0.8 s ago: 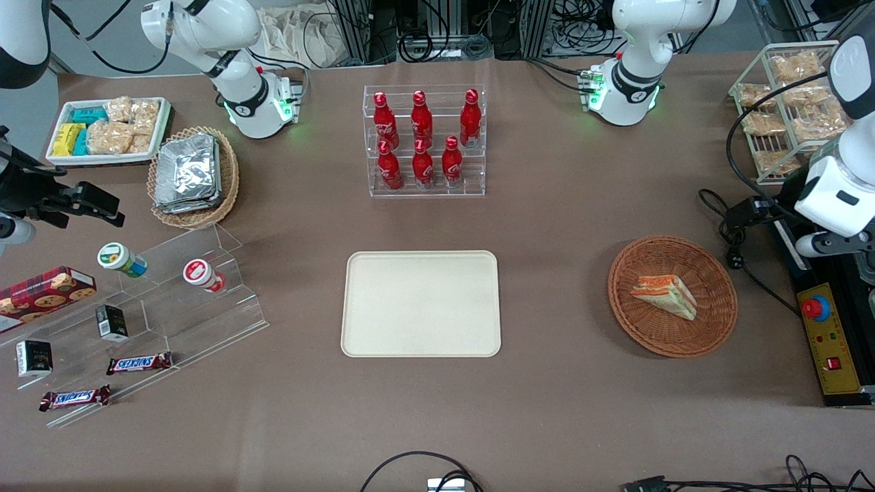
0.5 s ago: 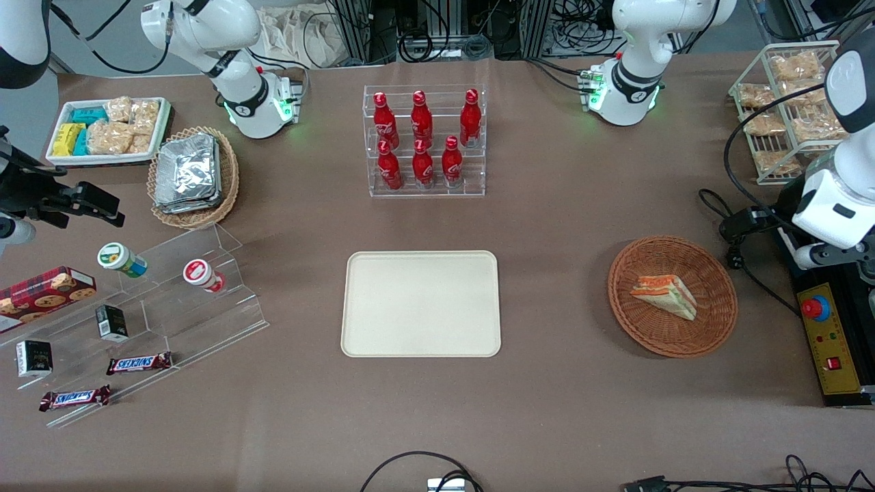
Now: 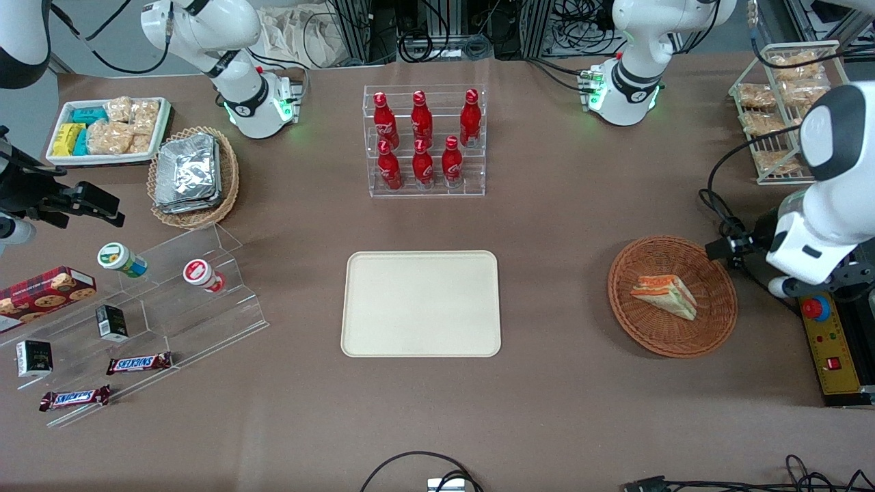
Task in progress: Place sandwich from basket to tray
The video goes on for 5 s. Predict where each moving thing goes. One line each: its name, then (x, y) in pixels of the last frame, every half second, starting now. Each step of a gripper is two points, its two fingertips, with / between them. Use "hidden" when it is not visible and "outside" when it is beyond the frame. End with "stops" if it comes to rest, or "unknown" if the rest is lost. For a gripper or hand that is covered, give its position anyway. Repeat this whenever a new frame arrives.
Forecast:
wrapped triangular sandwich: (666, 294) (666, 294) (666, 294) (666, 294) (666, 294) (666, 294) (666, 294) (667, 292) (667, 290) (636, 298) (531, 305)
gripper: (712, 254)/(759, 243) (691, 286)/(724, 259) (685, 292)/(708, 259) (685, 303)/(694, 265) (680, 312)/(681, 273) (664, 307)/(666, 270) (658, 303)/(666, 269) (668, 296)/(672, 282) (672, 288)/(675, 282) (636, 291)/(641, 286) (521, 279)/(528, 277)

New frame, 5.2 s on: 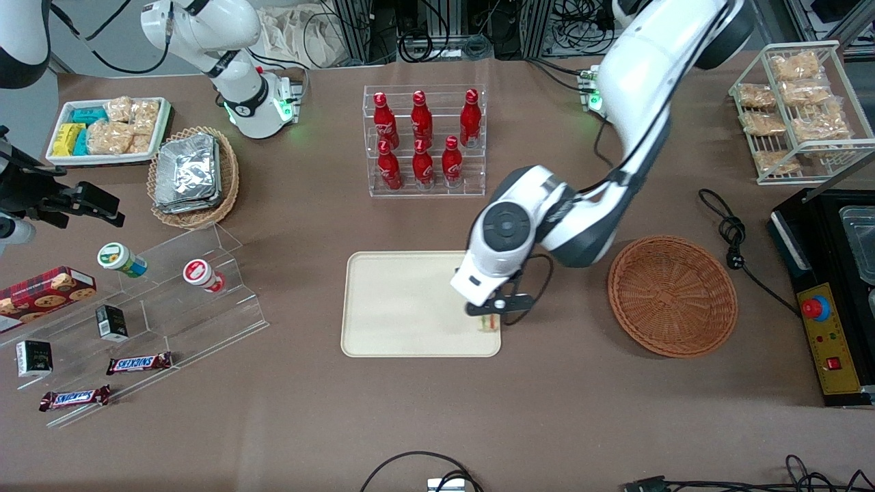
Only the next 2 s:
gripper: (482, 283)/(488, 282) (473, 289)/(483, 289) (469, 289)/(501, 287) (536, 264)/(579, 261) (639, 254)/(687, 247)

